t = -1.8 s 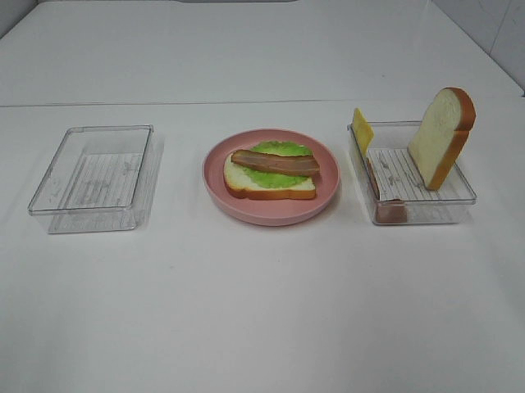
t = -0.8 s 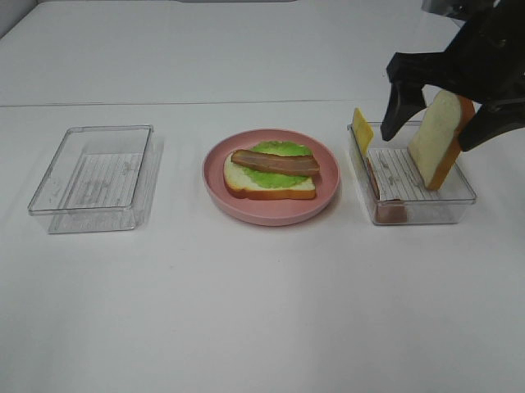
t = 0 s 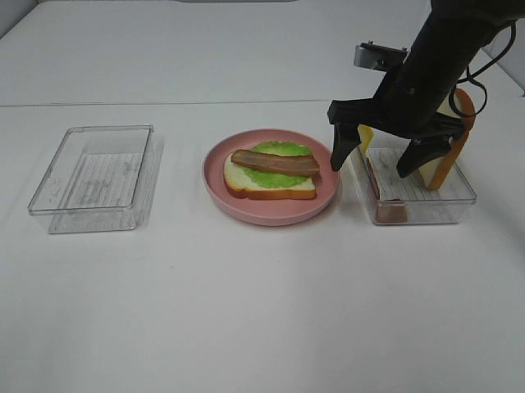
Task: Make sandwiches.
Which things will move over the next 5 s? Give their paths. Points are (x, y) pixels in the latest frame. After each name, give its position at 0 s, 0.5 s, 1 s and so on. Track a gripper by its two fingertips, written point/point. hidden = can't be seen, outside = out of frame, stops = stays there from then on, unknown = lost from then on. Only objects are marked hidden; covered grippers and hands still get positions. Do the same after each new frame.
bacon strip: (381, 194) (381, 194) (381, 194) (382, 194) (382, 194) (383, 193) (377, 171) (342, 139) (285, 136) (229, 134) (232, 151)
black robot gripper: (336, 170)/(402, 176) (334, 185)/(398, 189) (349, 186)/(389, 188) (357, 188)/(384, 189) (366, 190)/(379, 190) (371, 189)/(377, 188) (371, 161)/(376, 161) (346, 123)/(351, 124) (288, 121)/(293, 123) (230, 120)/(234, 122) (237, 141)/(241, 143)

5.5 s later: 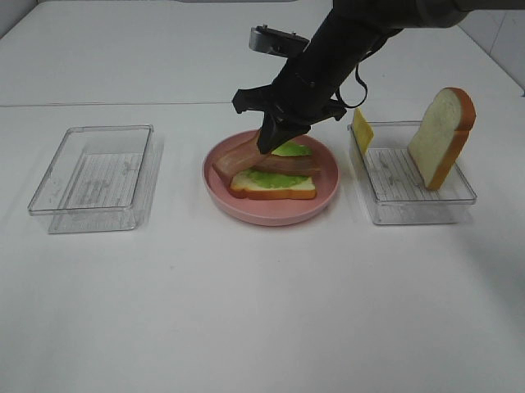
bacon strip: (243, 156) (256, 160) (257, 160) (264, 166) stops
black robot gripper: (261, 151)/(266, 153) (277, 150)/(282, 151) (278, 150)/(283, 151) (264, 133)/(311, 128) (273, 121)/(334, 117) (295, 119)/(357, 118) (317, 117)/(381, 119) (319, 127)/(379, 131) (317, 137)/(371, 141) (341, 139)/(371, 136) (348, 138)/(366, 133)

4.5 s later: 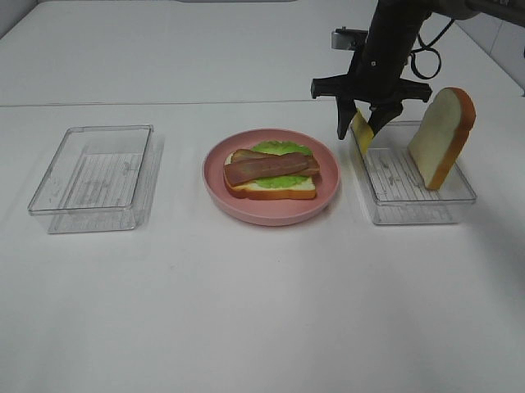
yellow cheese slice: (362, 134) (362, 136) (362, 121) (343, 90) (304, 100) (268, 99) (234, 131) (245, 142) (255, 152) (262, 162) (268, 167)
black robot gripper: (341, 139)/(371, 136) (348, 138)/(366, 133) (355, 116)/(361, 113) (342, 85)/(347, 85) (302, 91)/(306, 96) (264, 91)/(268, 97) (231, 123)/(235, 128) (244, 135)/(248, 140) (257, 146)/(261, 151) (270, 156)/(274, 160) (285, 136)/(303, 138)

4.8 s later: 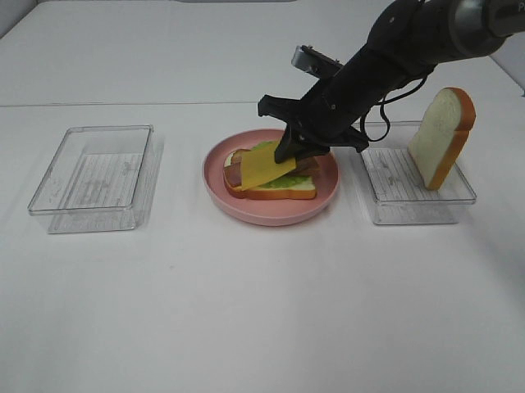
white bread slice: (441, 138) (441, 138) (441, 138) (441, 138) (441, 138) (441, 138) (441, 138) (440, 138) (444, 131) (434, 114) (391, 93)
black robot gripper: (276, 159)/(281, 162) (298, 102)/(336, 103) (321, 45)/(391, 44) (408, 17)/(490, 20) (431, 66)/(506, 76) (419, 106)/(488, 116) (415, 118)/(479, 128) (428, 123)/(473, 122) (443, 118)/(473, 110) (435, 99)/(467, 94) (398, 76)/(433, 82)

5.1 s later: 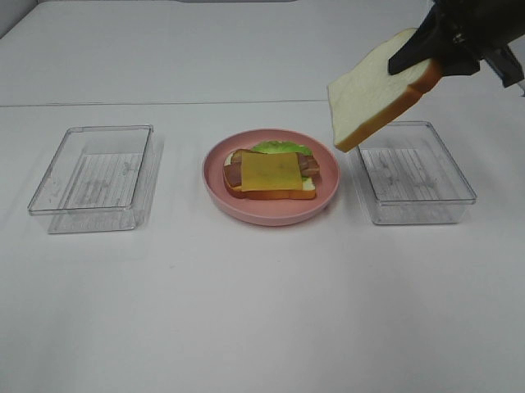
white bread slice: (382, 89) (286, 106) (250, 132) (259, 152) (268, 162) (272, 165) stops
black robot gripper: (390, 71)/(427, 79) (293, 91)/(326, 99) (255, 118)/(287, 125) (259, 136)/(298, 146) (279, 136)/(330, 147) (368, 112)/(430, 119) outside outside outside outside outside

